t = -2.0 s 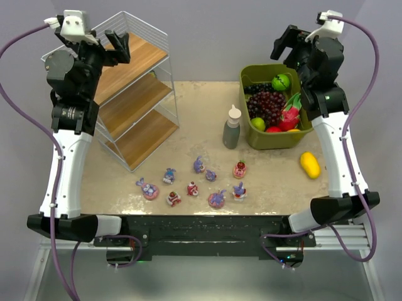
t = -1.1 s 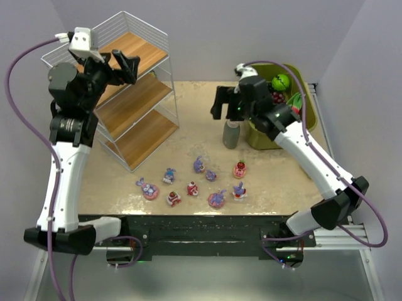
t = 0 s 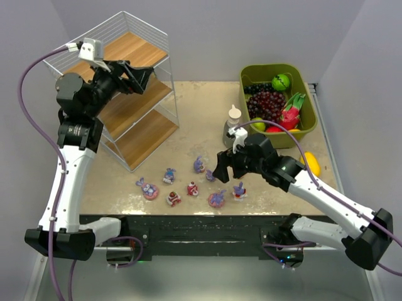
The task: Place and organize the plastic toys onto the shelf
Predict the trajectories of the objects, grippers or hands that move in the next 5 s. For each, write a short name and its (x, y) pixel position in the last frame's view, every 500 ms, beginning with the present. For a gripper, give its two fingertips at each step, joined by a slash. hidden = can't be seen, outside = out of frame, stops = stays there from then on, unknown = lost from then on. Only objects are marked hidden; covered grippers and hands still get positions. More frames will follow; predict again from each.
purple bunny in sundae cup toy: (239, 191) (239, 191) (239, 191) (239, 191) (239, 193) (235, 189) (223, 159) (213, 131) (204, 115) (204, 116) (202, 101)
robot's left gripper: (130, 62)/(152, 68) (131, 63)/(153, 68) (132, 64)/(153, 68) (130, 66)/(152, 69) (129, 67)/(151, 69) (129, 67)/(151, 70) (148, 73)/(165, 84) (188, 101)/(191, 119) (200, 114)/(196, 134) (206, 123)/(203, 131) (208, 118)/(207, 125)
robot's right gripper: (213, 174)/(229, 165) (226, 180)/(243, 175) (234, 185)/(253, 186) (232, 187)/(249, 188) (235, 185)/(241, 185) (238, 182)/(241, 181) (228, 144)/(230, 144) (219, 120)/(221, 119) (213, 100)/(215, 98) (208, 104)/(210, 102) (201, 112)/(218, 93)

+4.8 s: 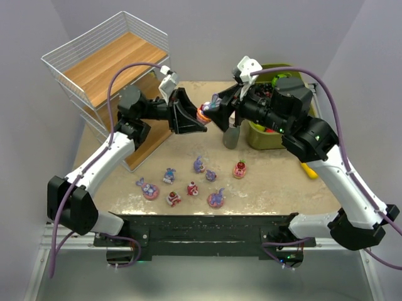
purple bunny in sundae cup toy: (205, 112) (195, 79) (189, 76) (188, 75) (186, 72) (173, 65) (160, 53) (154, 46) stops
robot's left gripper: (208, 121)/(206, 128) (196, 91)/(201, 98) (190, 88)/(196, 94) (190, 87)/(196, 94) (185, 84)/(197, 96) (135, 75)/(161, 89) (100, 78)/(131, 82) (88, 78)/(121, 78) (88, 80)/(120, 79) stops
robot's right gripper: (204, 111)/(217, 94) (191, 88)/(212, 81) (182, 79)/(202, 76) (180, 76)/(192, 75) (180, 74)/(191, 73) (165, 60)/(175, 54) (149, 55)/(159, 46) (143, 43)/(153, 34) (141, 47)/(151, 39) (144, 45)/(153, 38) (144, 46)/(154, 39)

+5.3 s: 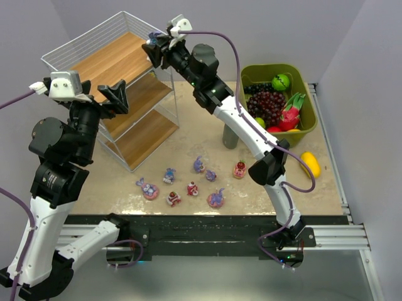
robot's left gripper: (91, 81)/(123, 80) (90, 81)/(123, 80) (90, 81)/(123, 80) (90, 81)/(123, 80) (92, 80)/(125, 79) (94, 77)/(127, 78) (109, 76)/(140, 79) (117, 80)/(146, 83) (87, 92)/(117, 90) (74, 100)/(107, 97) (70, 99)/(104, 96)
robot's right gripper: (144, 45)/(153, 38) (141, 45)/(155, 36) (138, 49)/(155, 38) (138, 50)/(157, 38) (144, 52)/(164, 40) (172, 73)/(193, 59) (197, 140)/(215, 133) (186, 167)/(202, 160) (172, 170)/(191, 167) (164, 185)/(183, 182) (163, 181)/(180, 179)

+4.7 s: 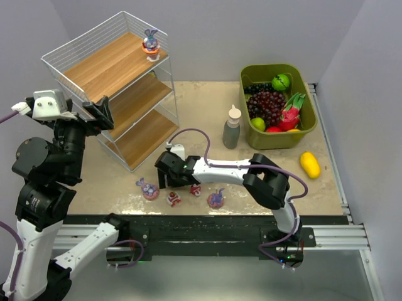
purple bunny toy with blue bow: hidden hidden hidden hidden hidden (150, 77) (156, 84) (161, 92) (160, 97) (159, 99) (165, 94)
robot's left gripper: (72, 99)/(106, 96) (70, 99)/(104, 96) (68, 100)/(102, 97) (65, 109)/(97, 102) (65, 100)/(96, 91) (80, 79)/(112, 72) (115, 63)/(143, 65) (133, 75)/(152, 80) (135, 83)/(152, 88) (135, 86)/(147, 89) (130, 85)/(139, 87)
robot's right gripper: (164, 184)/(182, 181) (162, 180)/(178, 178) (165, 178)/(175, 177) (154, 147)/(164, 143) (158, 106)/(168, 100) (146, 80)/(157, 70) (140, 98)/(147, 85) (149, 99)/(156, 83) (149, 105)/(155, 90) (148, 107)/(154, 92) (150, 104)/(157, 89)

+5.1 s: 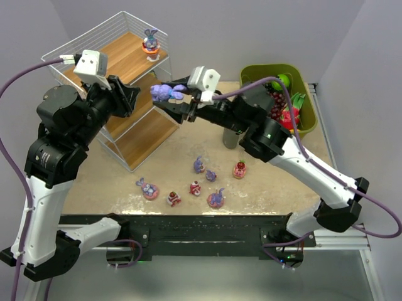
purple bunny toy with blue bow: (166, 93) (158, 84) (158, 100) (162, 115) (165, 123) (165, 127) (166, 130) (168, 132) (169, 134) (170, 134) (169, 126)
robot's left gripper: (130, 86)/(138, 87) (126, 84)/(137, 86) (127, 86)/(147, 95) (155, 100)/(168, 120) (164, 114)/(171, 135) (165, 120)/(171, 137) (162, 118)/(167, 134) (169, 121)/(173, 136) (170, 120)/(174, 135) (172, 120)/(176, 138) (168, 115)/(174, 126)
robot's right gripper: (154, 100)/(160, 84) (145, 91)/(153, 76) (148, 110)/(153, 95) (153, 133)/(156, 118) (157, 136)/(159, 121) (158, 139)/(159, 125) (160, 146)/(160, 131) (161, 146)/(161, 132) (162, 148)/(162, 134) (162, 149)/(162, 135) (159, 141)/(161, 127)

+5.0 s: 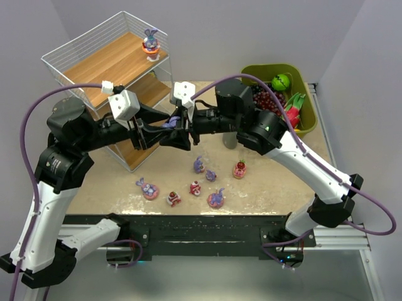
purple bunny toy with blue bow: (169, 127) (164, 121) (161, 115) (159, 109) (148, 94) (139, 73) (130, 57) (130, 57) (128, 62) stops
robot's left gripper: (169, 115)/(174, 127) (164, 111)/(168, 118) (161, 108)/(164, 112) (156, 97)/(156, 97) (144, 85)/(144, 85) (125, 56)/(125, 56) (124, 46)/(124, 46) (124, 45)/(124, 45) (121, 51)/(121, 51) stops
robot's right gripper: (160, 142)/(161, 128) (156, 134)/(159, 121) (153, 129)/(157, 117) (153, 127)/(163, 110) (160, 120)/(176, 103) (172, 114)/(192, 99) (178, 116)/(198, 102) (180, 116)/(200, 102) (180, 116)/(199, 101) (178, 117)/(197, 103) (176, 117)/(195, 103)

